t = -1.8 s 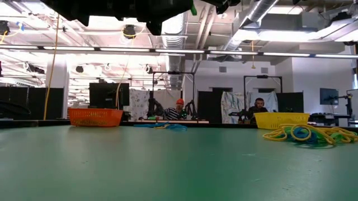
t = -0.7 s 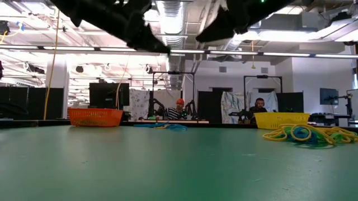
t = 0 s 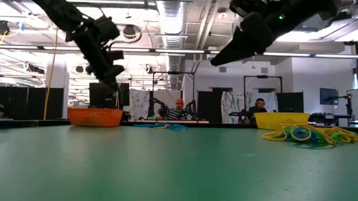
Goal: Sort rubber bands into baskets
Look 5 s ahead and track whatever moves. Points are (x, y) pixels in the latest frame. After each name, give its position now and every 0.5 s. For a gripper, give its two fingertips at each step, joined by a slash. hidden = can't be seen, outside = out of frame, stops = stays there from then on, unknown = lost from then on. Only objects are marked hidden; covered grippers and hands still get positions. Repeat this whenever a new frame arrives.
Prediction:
robot's left gripper: (117, 90)/(117, 90) (99, 114)/(99, 114) (105, 107)/(109, 107) (136, 93)/(138, 90) (160, 67)/(160, 65) (156, 67)/(156, 66) (145, 64)/(143, 60) (138, 67)/(135, 64) stops
robot's right gripper: (210, 63)/(213, 64) (214, 62)/(215, 63) (213, 63)/(214, 63) (213, 74)/(215, 74) (201, 103)/(205, 100) (192, 100)/(196, 100) (181, 101)/(186, 102) (177, 119)/(183, 118) (178, 124)/(184, 124) (182, 132)/(185, 131) (184, 129)/(184, 129)

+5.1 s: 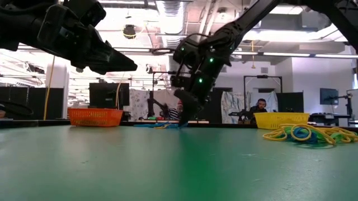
blue rubber band: (178, 126) (185, 108) (206, 82) (251, 67) (282, 64) hidden hidden hidden hidden hidden hidden
robot's left gripper: (136, 68)/(134, 65) (136, 68)/(133, 65) (136, 68)/(133, 65) (136, 68)/(133, 65) (136, 68)/(133, 65) (140, 66)/(139, 64) (146, 65)/(145, 63) stops
robot's right gripper: (183, 127)/(183, 127) (186, 105)/(186, 105) (202, 75)/(202, 75) (243, 61)/(243, 61) (312, 53)/(312, 53) outside outside outside outside outside (354, 35)/(351, 44)

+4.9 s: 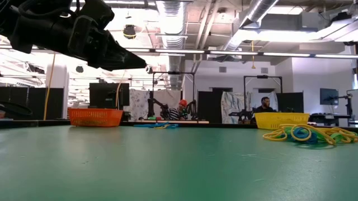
blue rubber band: (144, 126) (144, 126) (144, 126) (144, 126) (144, 126) (143, 126) (137, 119) (131, 112) (119, 90) (104, 101) hidden
robot's left gripper: (146, 66)/(145, 64) (148, 79)/(151, 79) (145, 93)/(149, 93) (141, 118)/(144, 119) (139, 124)/(142, 125) (135, 132)/(136, 132) (138, 125)/(138, 125) (126, 108)/(126, 108) (117, 87)/(117, 87) (101, 97)/(101, 97) (89, 109)/(89, 109)
robot's right gripper: outside (278, 41)/(282, 41) (244, 83)/(250, 75) (239, 91)/(246, 83) stops

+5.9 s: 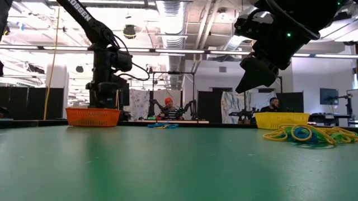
blue rubber band: hidden hidden hidden (116, 81) (152, 55) (167, 16) (169, 4) hidden hidden hidden hidden
robot's left gripper: (99, 112)/(100, 112) (99, 117)/(100, 117) (100, 109)/(100, 109) (120, 77)/(120, 77) (158, 49)/(158, 49) outside outside outside outside outside outside
robot's right gripper: (238, 92)/(245, 83) (238, 92)/(245, 83) (238, 92)/(245, 84) (239, 91)/(245, 82) (228, 49)/(235, 45) (201, 4)/(202, 10) outside outside outside outside outside

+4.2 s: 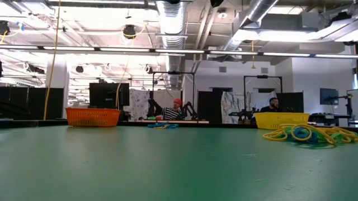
blue rubber band: hidden hidden hidden (264, 67) (355, 77) hidden hidden hidden hidden hidden hidden
robot's left gripper: outside outside outside (170, 42)/(157, 34) (164, 76)/(154, 73) (164, 76)/(154, 72) (163, 76)/(153, 71) (162, 76)/(152, 71) (164, 79)/(156, 76) (166, 86)/(167, 86) (171, 82)/(171, 80)
robot's right gripper: outside outside outside (257, 60)/(256, 61) outside outside outside outside outside (294, 48)/(292, 51) (309, 99)/(302, 100)

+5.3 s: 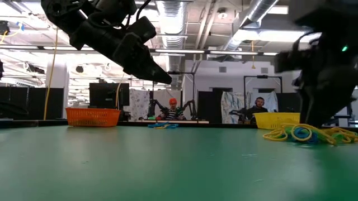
pile of yellow, green and blue rubber bands: (310, 135) (308, 135) (308, 135) (308, 136) (308, 136) (308, 136) (309, 135) (304, 129) (295, 122) (294, 132) (294, 135)
robot's left gripper: (171, 82)/(171, 80) (171, 82)/(170, 80) (170, 81)/(169, 78) (169, 81)/(166, 79) (168, 82)/(166, 79) (168, 82)/(166, 79) (168, 82)/(165, 79) (167, 83)/(165, 80) (167, 83)/(165, 80) (170, 97)/(169, 96) (180, 102)/(179, 102)
robot's right gripper: (309, 128)/(303, 125) (288, 120)/(288, 120) (280, 107)/(279, 106) (284, 123)/(281, 122) (285, 130)/(283, 129) (275, 122)/(275, 122) (287, 128)/(284, 127) (285, 129)/(285, 129) (275, 95)/(274, 96) (274, 95)/(273, 95) (270, 104)/(268, 103)

